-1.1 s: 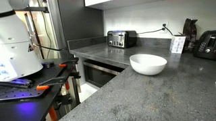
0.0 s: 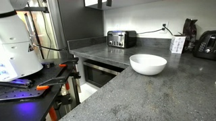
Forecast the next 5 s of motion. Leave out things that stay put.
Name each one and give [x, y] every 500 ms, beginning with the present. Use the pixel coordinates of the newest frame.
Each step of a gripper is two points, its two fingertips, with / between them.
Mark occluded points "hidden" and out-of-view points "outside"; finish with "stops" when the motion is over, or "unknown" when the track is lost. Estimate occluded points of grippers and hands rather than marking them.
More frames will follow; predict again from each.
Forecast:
gripper: [110, 7]/[101, 9] [131, 31]/[120, 30] [133, 44]/[123, 41] [136, 56]/[129, 54] [144, 58]/[136, 56] [148, 57]/[139, 55] [147, 58]/[142, 57] [147, 61]/[143, 60] [145, 58]/[143, 57] [136, 56]/[135, 56] [134, 56]/[131, 55]

